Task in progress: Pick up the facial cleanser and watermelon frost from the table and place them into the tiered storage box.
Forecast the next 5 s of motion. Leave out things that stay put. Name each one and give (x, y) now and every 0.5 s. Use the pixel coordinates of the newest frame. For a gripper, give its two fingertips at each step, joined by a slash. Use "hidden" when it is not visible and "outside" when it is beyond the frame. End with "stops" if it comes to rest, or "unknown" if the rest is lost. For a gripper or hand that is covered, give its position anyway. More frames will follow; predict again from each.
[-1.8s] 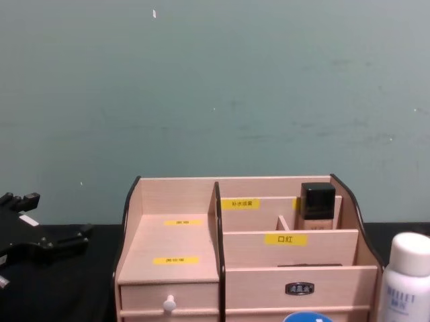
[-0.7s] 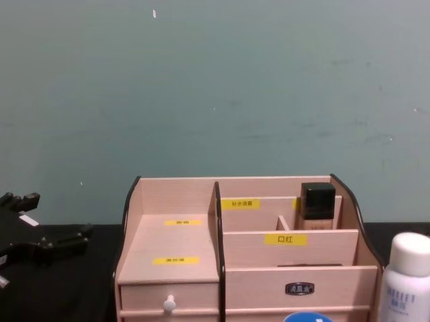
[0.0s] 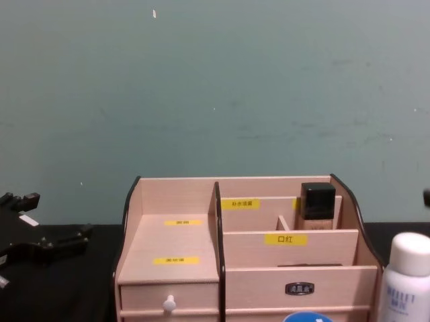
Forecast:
white spray bottle: (404, 307) (404, 307) (404, 307) (404, 307) (404, 307) (404, 307) (404, 307) (404, 307) (403, 307) (404, 307) (410, 267)
robot's right gripper: outside (423, 174)/outside (413, 260)/outside (409, 308)/outside (398, 308)/outside (383, 305)/(427, 270) (373, 304)/(416, 270) (368, 307)/(410, 272) (375, 299)/(402, 277) (376, 298)/(401, 278) (386, 262)/(412, 241)

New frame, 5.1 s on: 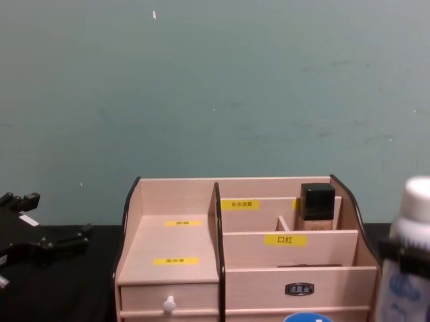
white spray bottle: (412, 257) (366, 178) (305, 165) (276, 162) (269, 165) (264, 168) (259, 174) (259, 190) (258, 205) (255, 207) (253, 207)
robot's right gripper: (385, 243)/(411, 223) (335, 167)/(362, 148) (269, 148)/(296, 132) (247, 150)/(273, 136) (251, 150)/(276, 136) (242, 153)/(267, 140) (236, 163)/(260, 150) (237, 184)/(261, 171) (237, 190)/(261, 177) (230, 192)/(270, 171) (244, 176)/(283, 151)

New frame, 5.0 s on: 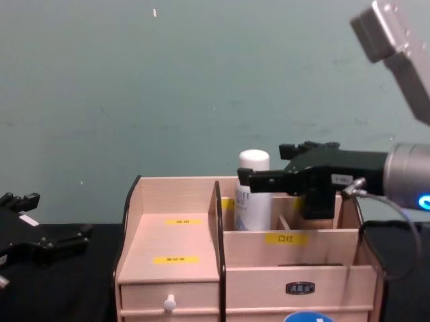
robot's right gripper: (244, 176)/(283, 151) (270, 185)/(314, 151) (296, 271)/(348, 230) outside/(369, 309) outside/(364, 321) outside/(345, 318) outside/(339, 315) outside/(335, 317) outside/(332, 319) outside outside

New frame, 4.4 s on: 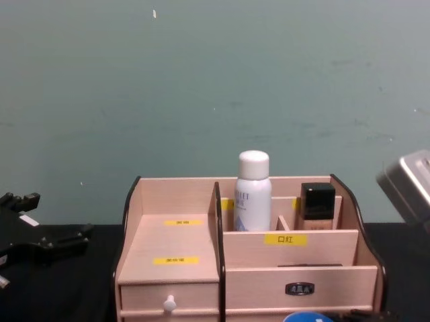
cream jar with blue lid: (305, 321) (304, 321) (302, 321) (295, 319) (236, 284) (182, 251) (171, 231) (171, 218) (173, 218) (169, 227) (169, 229)
robot's right gripper: outside outside outside (277, 321)/(315, 294) (217, 278)/(257, 250) (155, 244)/(196, 219) (145, 219)/(184, 199) (153, 209)/(190, 192) (154, 210)/(191, 194) (150, 220)/(187, 204) (146, 224)/(193, 202)

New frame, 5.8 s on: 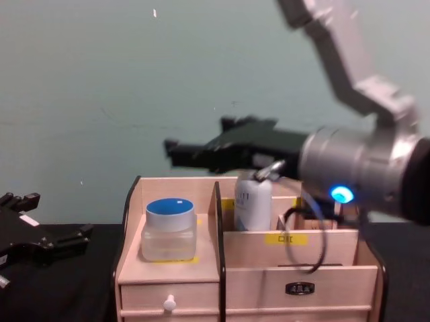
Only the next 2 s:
robot's right gripper: (173, 146)/(227, 122) (309, 107)/(367, 83) (402, 138)/outside (419, 195)/outside (419, 190)/outside

